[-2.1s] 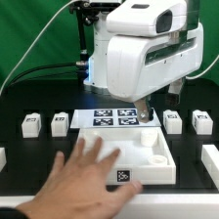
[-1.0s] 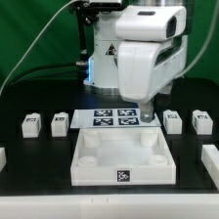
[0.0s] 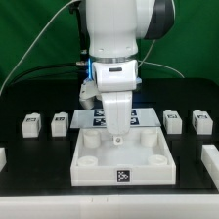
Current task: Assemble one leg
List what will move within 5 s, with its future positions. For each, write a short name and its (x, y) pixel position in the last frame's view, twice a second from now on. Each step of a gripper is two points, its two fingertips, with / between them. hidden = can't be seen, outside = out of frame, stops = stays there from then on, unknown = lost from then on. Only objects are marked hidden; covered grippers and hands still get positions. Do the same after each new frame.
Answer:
white square tabletop: (122, 156) (125, 157) (125, 157) (136, 161) (163, 170) (163, 172) stops
gripper: (118, 143)/(116, 128) (117, 136)/(117, 134) (117, 136)/(117, 135) (128, 140)/(128, 138) (151, 148)/(151, 146) (152, 150)/(152, 149) (152, 153)/(151, 146) (152, 157)/(149, 142) (152, 156)/(150, 141) (175, 112)/(186, 102) (189, 111)/(216, 104)

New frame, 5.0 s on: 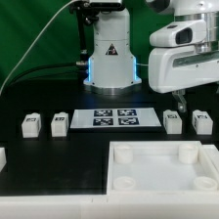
white table leg with tags: (202, 122) (202, 122) (202, 122) (202, 122) (202, 122) (202, 122) (203, 122) (204, 122) (205, 120) (207, 105) (206, 74)
gripper: (189, 111)/(216, 104) (197, 112)/outside (193, 112)/outside (189, 114)/outside (191, 116)/outside (191, 120)/outside (197, 120)/(214, 121) (199, 120)/(212, 121) (199, 120)/(212, 121) (198, 102)/(213, 101) (199, 72)/(216, 70)

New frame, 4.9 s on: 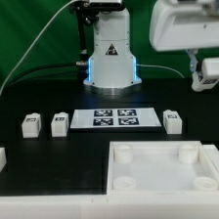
white table leg with tags: (207, 74) (205, 74) (208, 70) (206, 73) (201, 88) (204, 123) (212, 145) (209, 153) (209, 158) (209, 161) (209, 162)
gripper: (200, 69)/(217, 68) (189, 63)/(207, 60) (196, 64)/(216, 61) (196, 64)/(216, 61) (185, 81)/(206, 79) (193, 117)/(213, 115) (198, 136)/(217, 133) (196, 144)/(216, 141) (194, 151)/(214, 148) (196, 152)/(216, 148) (184, 155)/outside

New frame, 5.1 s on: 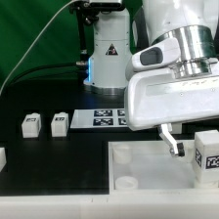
gripper: (184, 155)/outside (183, 155)/outside (181, 142)/outside (186, 143)/outside (189, 154)/outside (200, 151)/outside (194, 149)/(217, 151) (198, 146)/(211, 153) (201, 145)/(213, 154) (194, 143)/outside (187, 150)/outside

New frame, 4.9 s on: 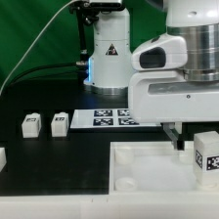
gripper: (185, 149)/outside (201, 150)/outside (201, 147)/outside (206, 145)/(216, 155) (207, 144)/(216, 155) (198, 141)/outside (183, 153)/outside (196, 153)/outside (198, 151)/(217, 157) (201, 148)/(204, 157) (196, 146)/outside

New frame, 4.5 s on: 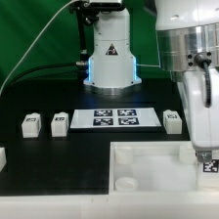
gripper: (201, 148)/(204, 157) (196, 146)/outside (186, 151)/outside (193, 156)/outside (201, 155)/outside (203, 152)/(209, 163) (203, 148)/(212, 169) (195, 150)/outside (189, 157)/outside (199, 158)/outside (203, 156)/(217, 164)

